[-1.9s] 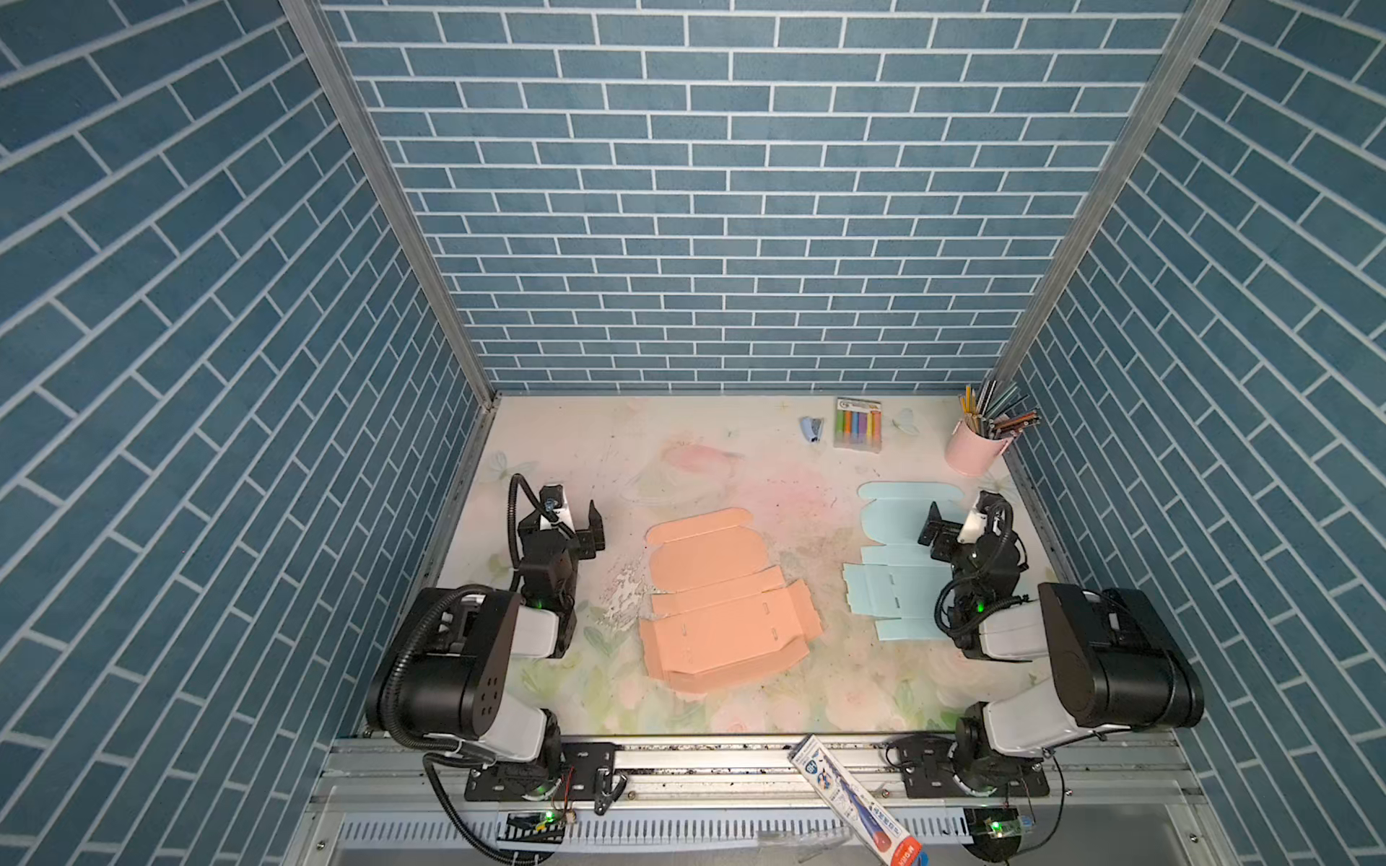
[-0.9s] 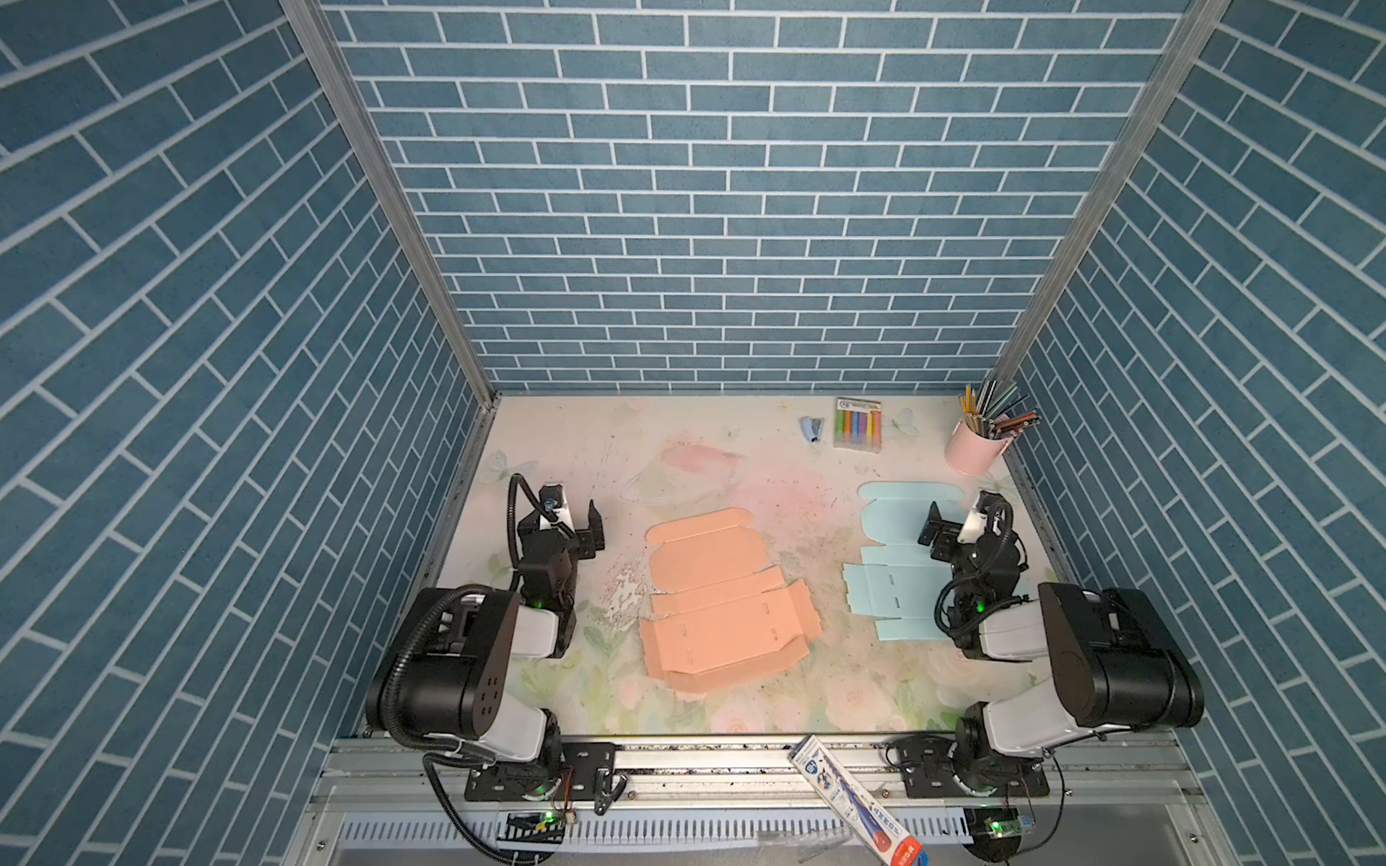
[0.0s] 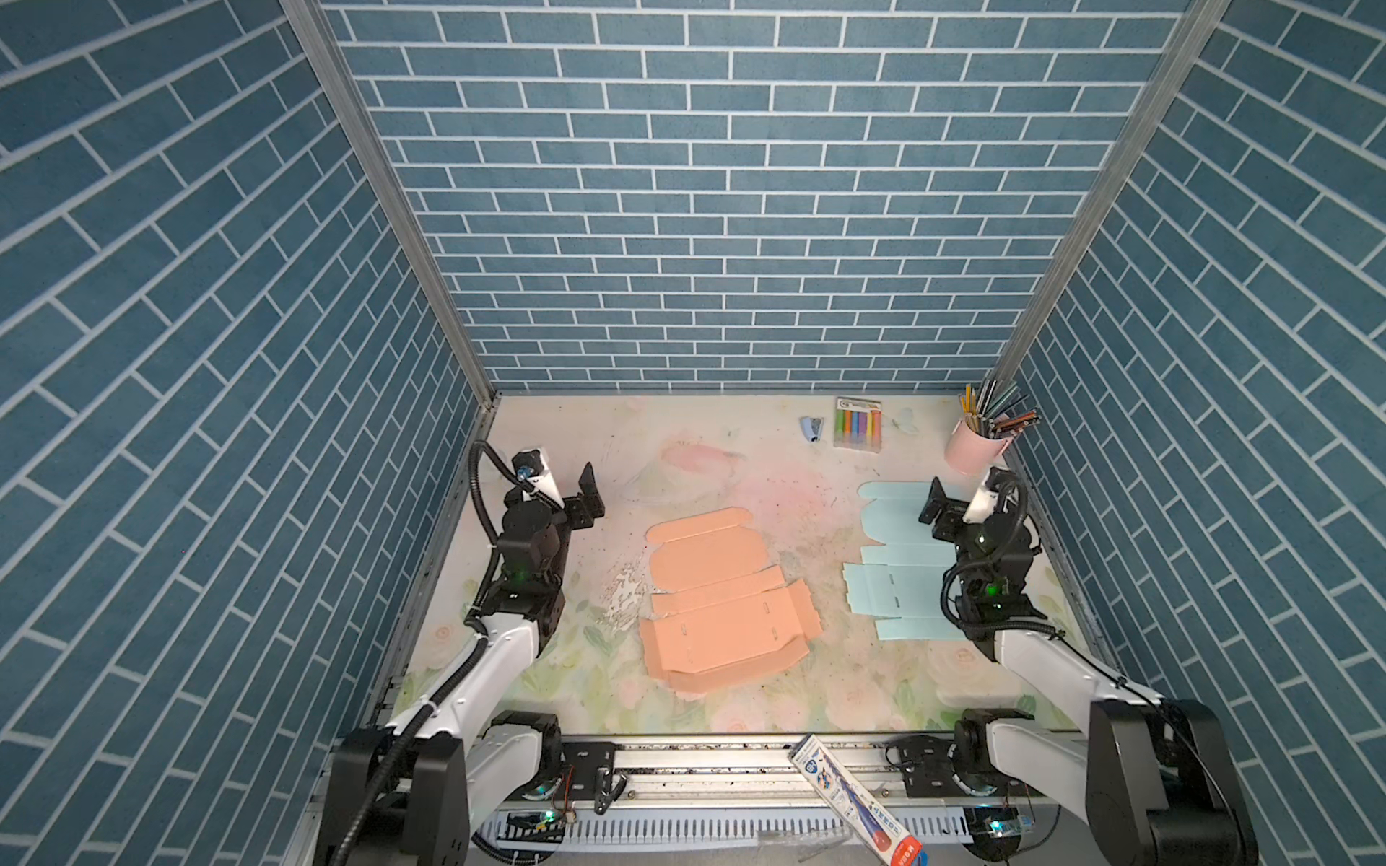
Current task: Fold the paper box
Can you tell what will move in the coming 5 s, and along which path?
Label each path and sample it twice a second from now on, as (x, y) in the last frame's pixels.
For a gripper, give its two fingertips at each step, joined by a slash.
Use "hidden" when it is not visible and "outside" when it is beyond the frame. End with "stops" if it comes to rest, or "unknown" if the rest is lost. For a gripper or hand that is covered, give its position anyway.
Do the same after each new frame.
salmon paper box blank: (721, 606) (721, 606) (721, 606) (721, 606) (719, 604) (720, 604) (721, 604) (720, 604) (717, 601) (707, 584) (701, 575)
robot's left gripper: (542, 473)/(591, 466) (636, 526)/(679, 527) (656, 533)/(698, 538) (666, 545)/(706, 551) (666, 551)/(706, 558) (663, 559)/(704, 566) (670, 560)/(710, 567) (672, 553)/(712, 560) (668, 551)/(709, 558) (668, 559)/(705, 565) (674, 579)/(702, 583)
robot's right gripper: (935, 479)/(992, 492) (784, 595)/(830, 588) (789, 668)/(828, 671) (789, 661)/(802, 662) (792, 625)/(796, 624) (791, 588)/(804, 585) (801, 603)/(823, 598) (802, 604)/(813, 601) (794, 581)/(796, 580) (755, 522)/(761, 514) (782, 499)/(812, 486)

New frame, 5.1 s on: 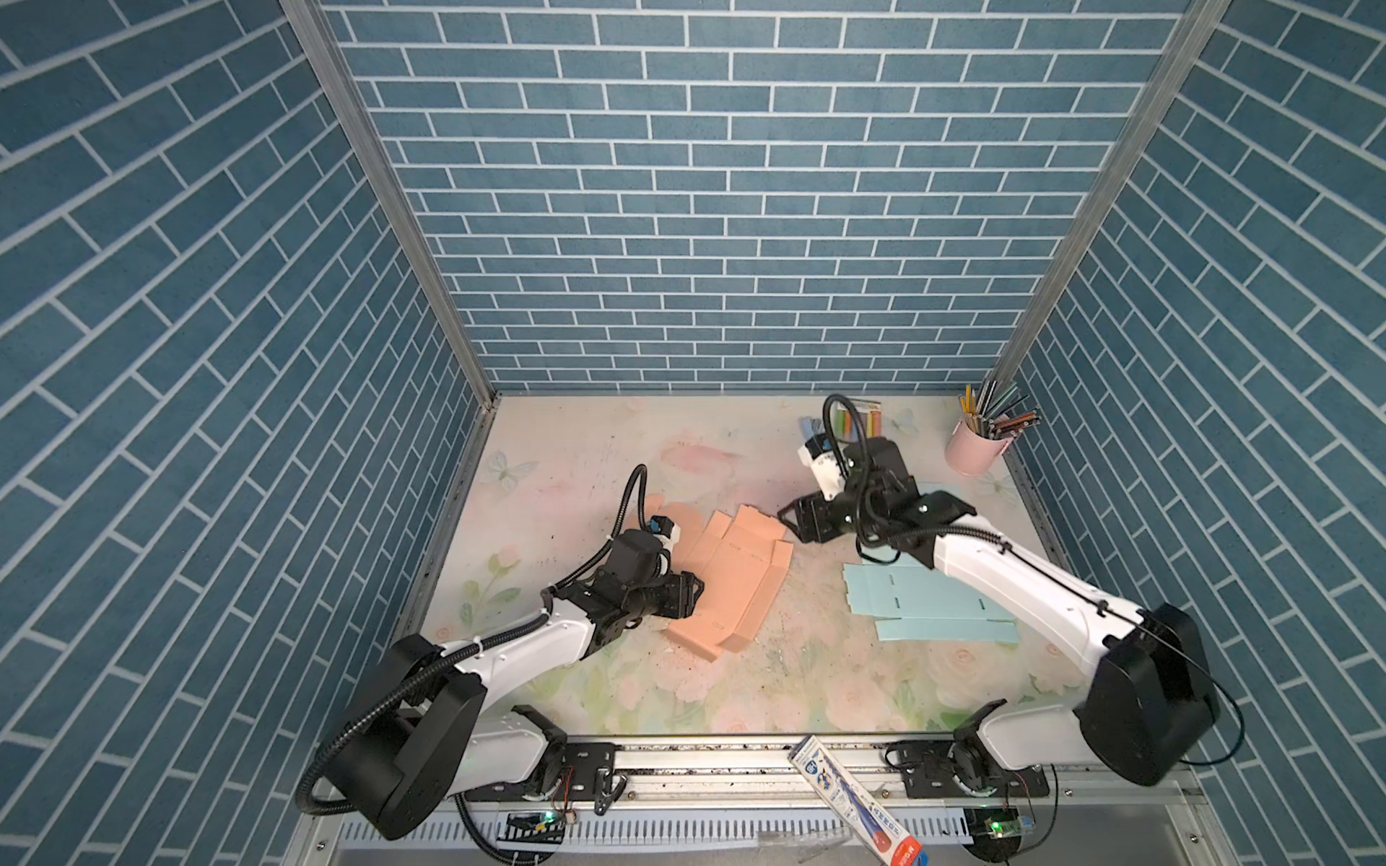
robot's left gripper: (676, 584)/(703, 588) (689, 615)/(714, 621) (702, 632)/(726, 637) (709, 632)/(733, 637) (702, 607)/(725, 611) (684, 592)/(707, 593) stops
robot's right gripper: (779, 521)/(808, 511) (771, 590)/(796, 593) (767, 588)/(788, 595) (764, 587)/(768, 589) (769, 551)/(770, 551) (773, 547)/(790, 549) (769, 558)/(781, 562) (768, 554)/(775, 557) (781, 561)/(782, 561) (789, 572)/(798, 573) (787, 575)/(791, 576)

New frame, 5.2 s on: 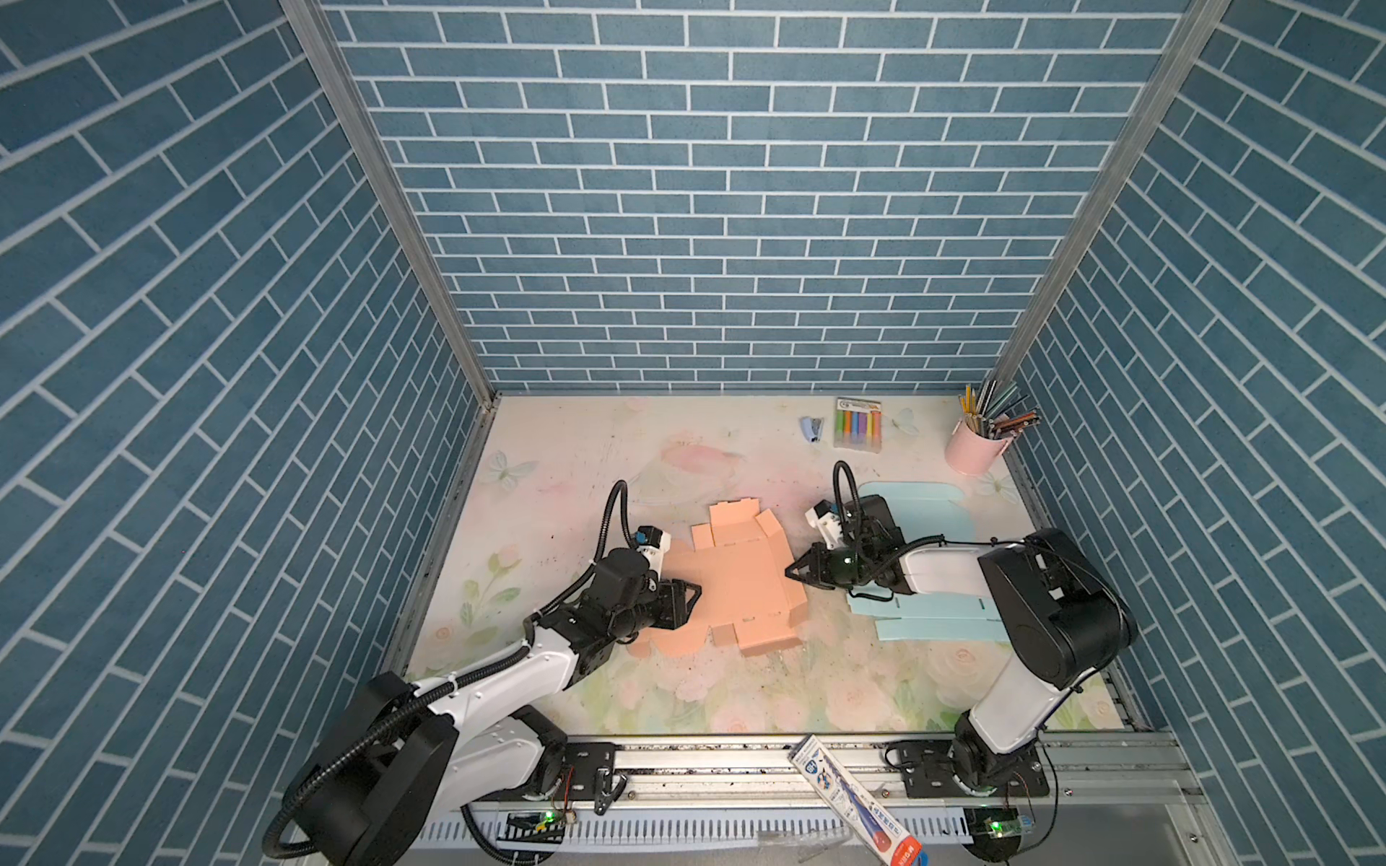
salmon paper box blank: (719, 580) (723, 592) (726, 604) (729, 609) (731, 610) (729, 607) (726, 601) (734, 602) (749, 608) (755, 618) (755, 624)
robot's left gripper: (680, 589)/(699, 590) (708, 556)/(708, 556) (738, 499)/(738, 499) (746, 508)/(746, 508) (733, 543)/(733, 543) (673, 556)/(673, 556) (698, 563)/(698, 563) (705, 580)/(705, 580) (680, 556)/(680, 556) (662, 526)/(662, 526) (695, 535)/(695, 535)
robot's right gripper: (787, 574)/(788, 574) (794, 569)/(794, 569) (793, 570)/(794, 570) (795, 569)/(796, 569) (790, 562)/(791, 561) (786, 559)/(786, 558) (784, 553)/(784, 552) (779, 547)/(780, 546) (785, 559)/(786, 558) (778, 558)/(778, 557) (768, 558)/(769, 557)

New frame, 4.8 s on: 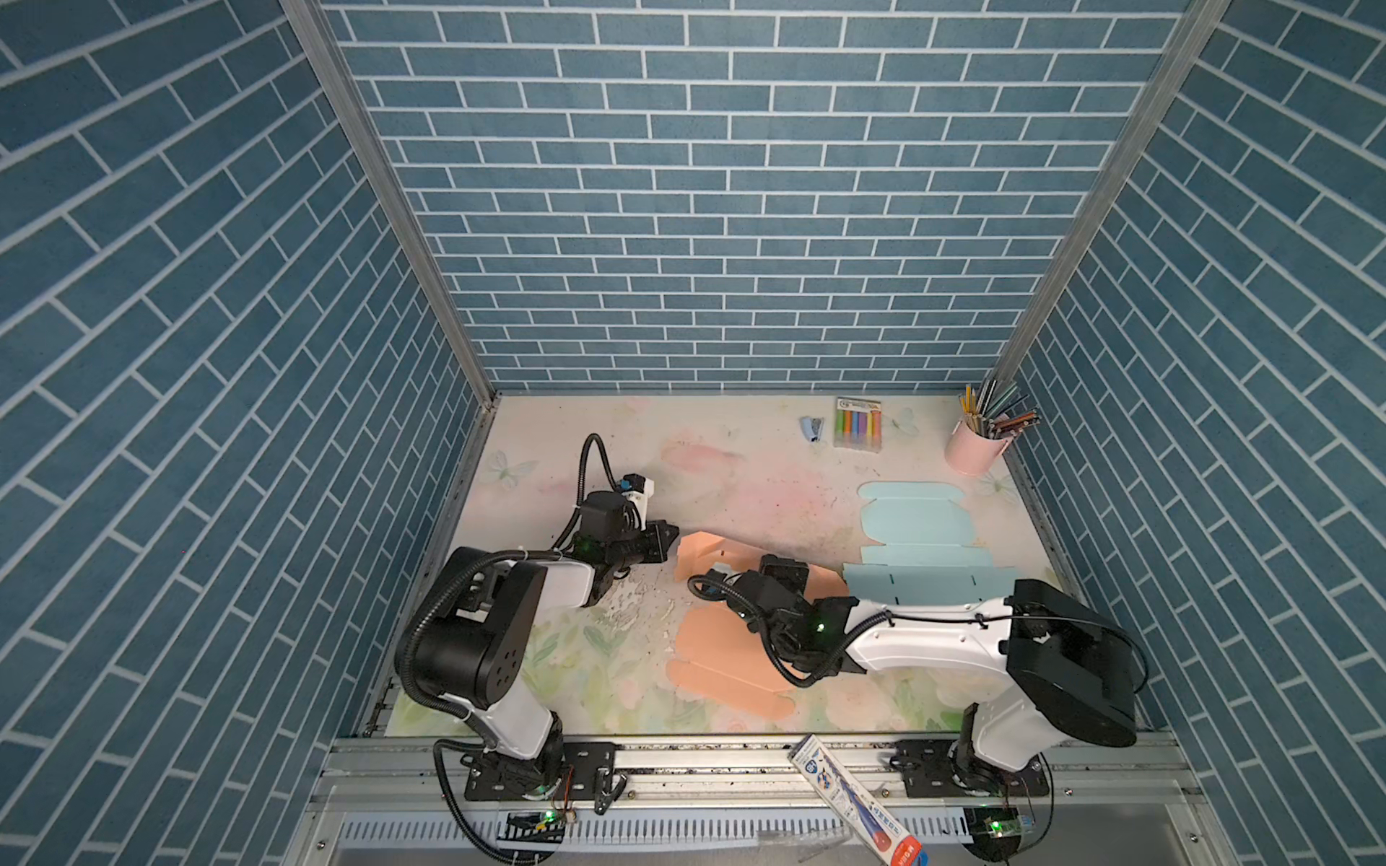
robot's left gripper: (680, 531)/(680, 531) (698, 555)/(698, 555) (705, 569)/(705, 569) (709, 594)/(714, 597) (703, 584)/(716, 593) (711, 577)/(726, 589) (712, 572)/(730, 587) (714, 567)/(729, 580) (714, 569)/(730, 582) (708, 575)/(721, 584) (704, 584)/(713, 589)

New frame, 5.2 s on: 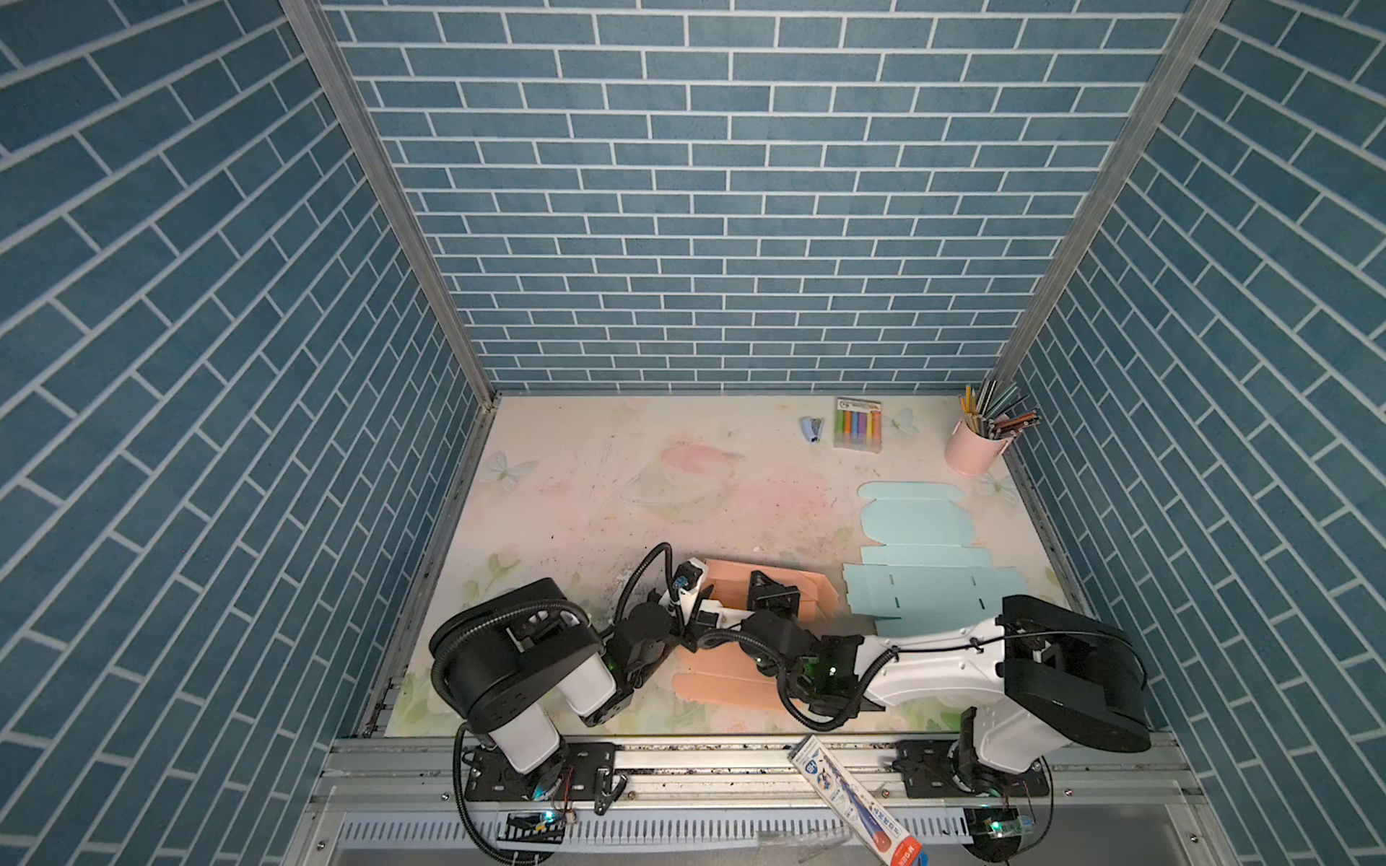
robot's right gripper: (755, 576)/(755, 574) (731, 603)/(746, 573) (758, 558)/(779, 541) (735, 583)/(751, 572) (734, 598)/(747, 591) (733, 595)/(745, 590) (737, 586)/(749, 582) (739, 588)/(750, 584) (744, 588)/(756, 584) (781, 547)/(798, 535) (754, 570)/(769, 562)

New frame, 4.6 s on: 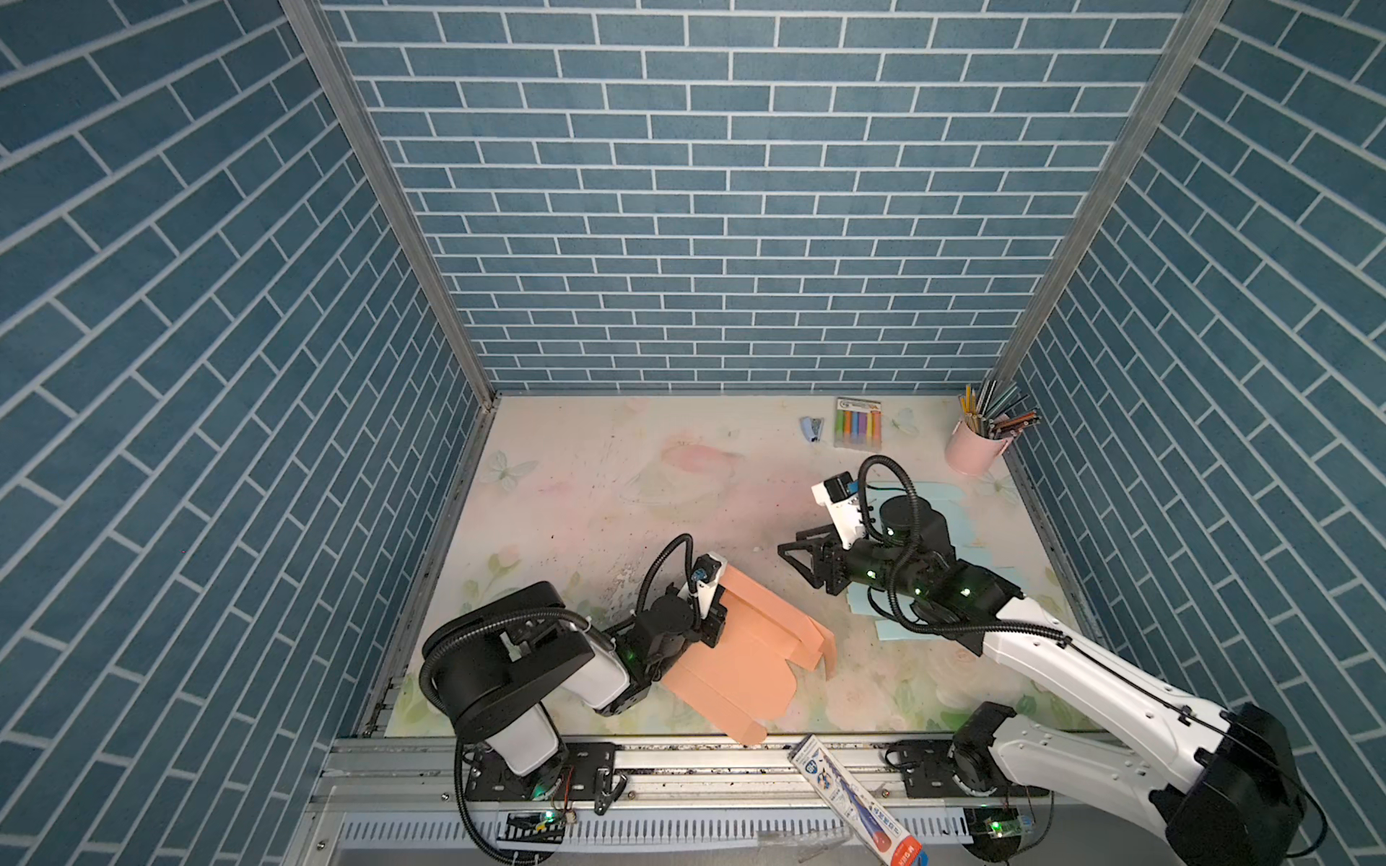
salmon paper box blank: (741, 647) (742, 650) (739, 652) (737, 652) (738, 652) (743, 640) (744, 611) (741, 607) (728, 595) (715, 580) (725, 587)
robot's left gripper: (725, 581)/(727, 582) (728, 584)/(731, 586) (727, 584)/(734, 589) (721, 589)/(729, 595) (725, 588)/(727, 589) (718, 578)/(720, 579) (696, 549)/(699, 550) (689, 551)/(692, 551) (679, 539)/(681, 539) (666, 529)/(668, 529) (681, 532)/(682, 532)
robot's right gripper: (780, 549)/(797, 538) (745, 582)/(760, 574) (736, 591)/(749, 584) (736, 593)/(749, 586) (737, 596)/(749, 588) (743, 579)/(756, 568) (790, 545)/(792, 543) (788, 550)/(790, 549) (787, 539)/(795, 533) (808, 572)/(820, 561) (779, 546)/(790, 532)

